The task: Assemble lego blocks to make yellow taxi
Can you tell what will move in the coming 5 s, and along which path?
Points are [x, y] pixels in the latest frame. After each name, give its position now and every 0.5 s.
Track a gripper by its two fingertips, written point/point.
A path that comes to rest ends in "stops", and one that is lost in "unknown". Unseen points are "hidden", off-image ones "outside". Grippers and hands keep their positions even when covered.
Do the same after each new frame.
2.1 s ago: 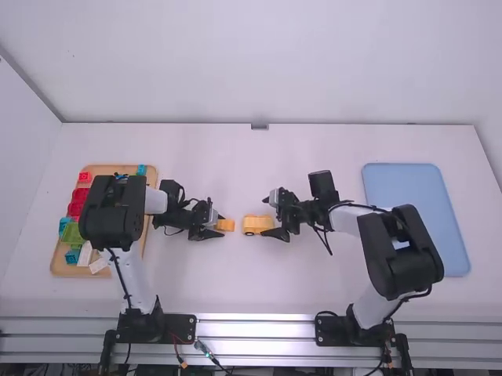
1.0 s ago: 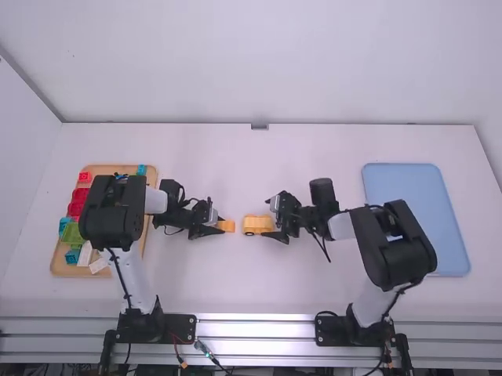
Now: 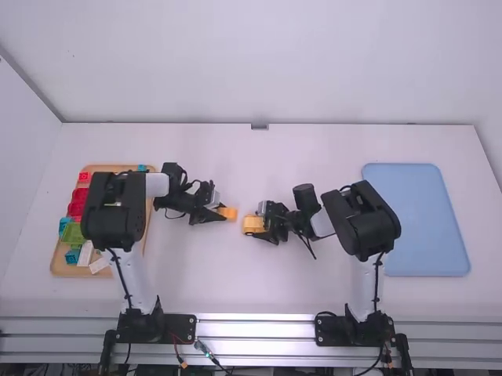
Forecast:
yellow lego roof block: [227, 213] [234, 208] [249, 214] [253, 219] stops
robot's left gripper: [227, 210]/[226, 218] [233, 205]/[232, 214] [248, 210]/[247, 219] [256, 217]/[255, 225] stops

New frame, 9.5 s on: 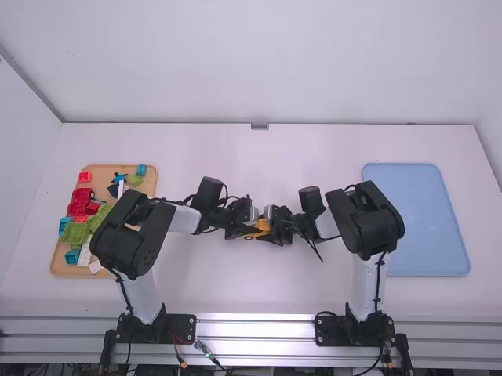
yellow lego roof block: [258, 224] [254, 221] [250, 218] [249, 219] [251, 223] [253, 224] stops
robot's left gripper: [261, 222]/[261, 231] [255, 219]/[256, 228] [254, 219]/[254, 227] [251, 218]/[251, 227] [251, 220]/[251, 229] [253, 222]/[253, 230] stops

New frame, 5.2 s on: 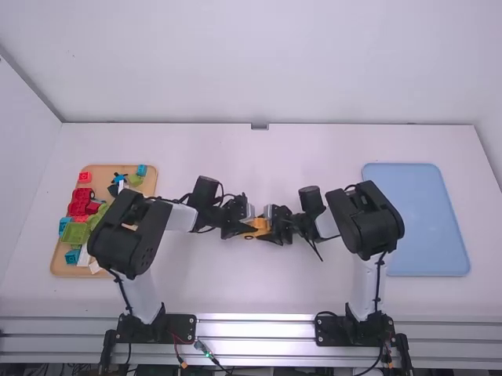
yellow lego roof block: [256, 223] [255, 223] [255, 223] [264, 204] [333, 174] [393, 199] [404, 217] stops
yellow lego car base: [256, 228] [255, 228] [255, 228] [265, 210] [334, 179] [392, 203] [401, 220] stops
robot's left gripper: [257, 221]/[257, 229] [257, 221]/[258, 235] [253, 208]/[256, 237] [224, 180]/[235, 209] [210, 169]/[226, 195] [206, 162]/[224, 187] [205, 162]/[224, 187] [197, 158]/[222, 177] [203, 149]/[231, 170] [162, 179]/[187, 185] [160, 211]/[174, 212]
robot's right gripper: [257, 236]/[258, 219] [256, 237]/[257, 219] [256, 237]/[257, 219] [256, 229]/[259, 212] [321, 183]/[337, 174] [393, 205]/[413, 208] [387, 215]/[419, 222] [375, 185]/[411, 186] [306, 175]/[338, 160] [340, 166]/[369, 163] [355, 191]/[371, 191]

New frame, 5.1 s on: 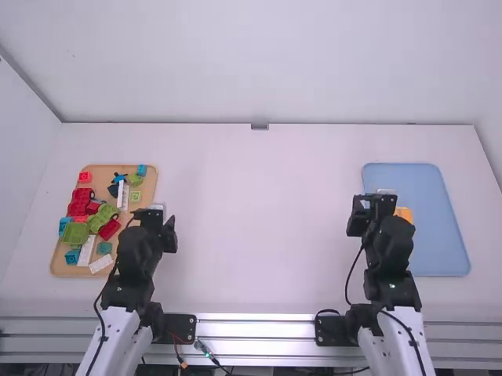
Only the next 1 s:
robot's left gripper: [162, 217]/[173, 218] [166, 223]/[168, 223] [162, 216]/[162, 216]
robot's right gripper: [355, 197]/[368, 198] [354, 221]/[356, 221] [358, 217]/[358, 217]

